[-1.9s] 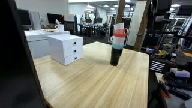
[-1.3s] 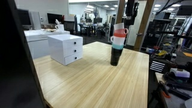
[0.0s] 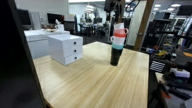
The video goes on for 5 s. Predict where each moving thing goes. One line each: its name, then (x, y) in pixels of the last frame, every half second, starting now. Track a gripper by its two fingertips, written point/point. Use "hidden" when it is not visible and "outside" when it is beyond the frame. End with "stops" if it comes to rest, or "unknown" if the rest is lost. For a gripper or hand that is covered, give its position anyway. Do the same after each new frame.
small white cup: (119, 29) (119, 29) (119, 29) (120, 29) (120, 29) (120, 29) (119, 27) (118, 23) (117, 21) (118, 23) (122, 29)
gripper: (116, 22)/(108, 21) (118, 23)/(111, 22) (119, 26)/(112, 25) (118, 28)/(115, 28) (118, 28)/(118, 28) (118, 27)/(118, 27) (118, 26)/(117, 26) (116, 21)/(115, 21) (114, 18)/(114, 18) (115, 20)/(115, 20) (117, 26)/(117, 26)

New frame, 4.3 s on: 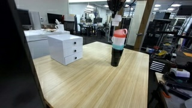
small white cup: (116, 20) (119, 25) (124, 32) (130, 37) (135, 41) (141, 46) (142, 49) (143, 52) stops
gripper: (114, 18)/(113, 18) (117, 23)/(116, 23) (121, 31)/(120, 31) (130, 37)/(129, 37) (137, 42)/(136, 41) (138, 43)/(137, 43) (138, 47)/(138, 47) (141, 50)/(140, 50) (141, 50)/(137, 49) (133, 33)/(124, 32) (118, 27)/(107, 27)

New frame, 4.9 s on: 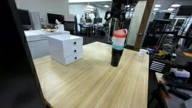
gripper: (119, 27)/(108, 26) (122, 28)/(112, 28) (127, 28)/(118, 28) (130, 34)/(122, 35) (127, 35)/(125, 35) (126, 34)/(125, 34) (127, 33)/(125, 34) stops

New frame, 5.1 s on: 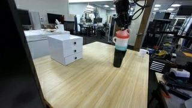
pink cup: (123, 35) (123, 33) (120, 31) (124, 35) (123, 34) (123, 30) (123, 27) (125, 24) (132, 30) (142, 38) (147, 40)
gripper: (127, 33)/(125, 34) (126, 32)/(125, 32) (122, 30)/(122, 30) (126, 32)/(123, 32) (125, 32)/(124, 32) (125, 31)/(125, 31) (125, 22)/(124, 22) (124, 18)/(123, 18) (137, 30)/(137, 29) (147, 38)/(146, 38) (151, 38)/(150, 38)

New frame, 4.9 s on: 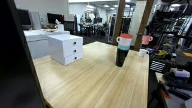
pink cup: (147, 40) (150, 41) (150, 42) (145, 44) (139, 44) (135, 46) (131, 47) (133, 50) stops
gripper: (151, 38)/(150, 38) (153, 40)/(152, 40) (152, 40)/(152, 40) (147, 42)/(147, 43) (141, 42)/(141, 42) (136, 44)/(136, 44) (133, 46)/(133, 46) (134, 48)/(134, 48) (134, 47)/(131, 47) (128, 32)/(123, 32) (116, 25)/(111, 24)

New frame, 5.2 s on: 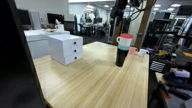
gripper: (117, 27)/(112, 25) (123, 28)/(118, 26) (130, 31)/(125, 31) (131, 34)/(126, 35) (129, 36)/(127, 36) (128, 36)/(128, 37) (129, 37)/(128, 37) (128, 36)/(128, 37) (128, 36)/(128, 36) (130, 34)/(129, 34) (130, 35)/(129, 35)

